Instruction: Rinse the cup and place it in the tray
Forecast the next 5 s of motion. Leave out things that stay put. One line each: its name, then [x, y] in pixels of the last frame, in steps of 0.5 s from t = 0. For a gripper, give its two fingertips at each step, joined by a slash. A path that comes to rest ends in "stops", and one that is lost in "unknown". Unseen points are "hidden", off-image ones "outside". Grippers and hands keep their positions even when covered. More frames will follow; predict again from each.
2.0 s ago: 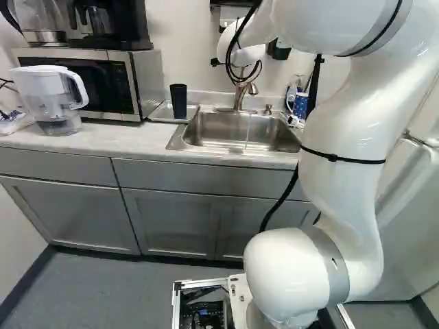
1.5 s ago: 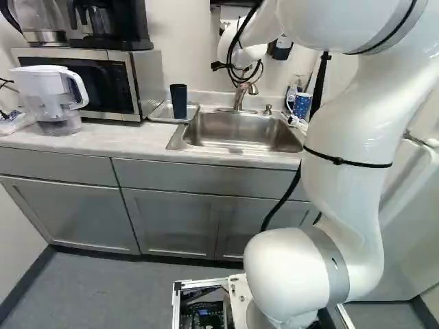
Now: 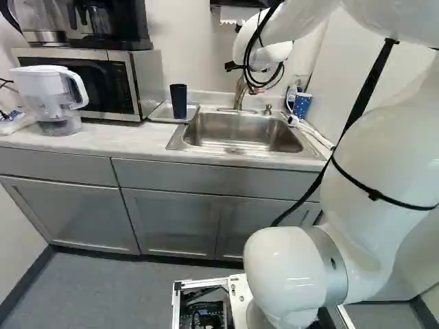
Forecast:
black gripper with orange tips: [233, 69]/[265, 71] [237, 73]/[270, 76] [236, 88]/[269, 90] [235, 105]/[268, 106] [236, 111]/[269, 113] stops

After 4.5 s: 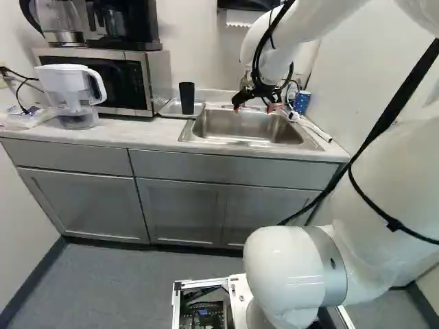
black gripper with orange tips: [236, 112]/[269, 113] [236, 112]/[269, 113] [236, 112]/[269, 113] [236, 112]/[269, 113] [236, 112]/[269, 113] [236, 112]/[269, 113] [236, 112]/[269, 113] [235, 113]/[268, 114] [234, 116]/[267, 117] [233, 120]/[265, 122] [232, 126]/[264, 128]

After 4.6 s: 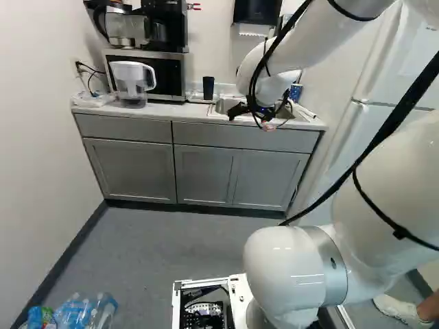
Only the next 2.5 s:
black gripper with orange tips: [233, 121]/[265, 123] [231, 127]/[264, 129] [231, 134]/[264, 136] [230, 141]/[263, 143] [230, 146]/[263, 148] [230, 150]/[263, 152]

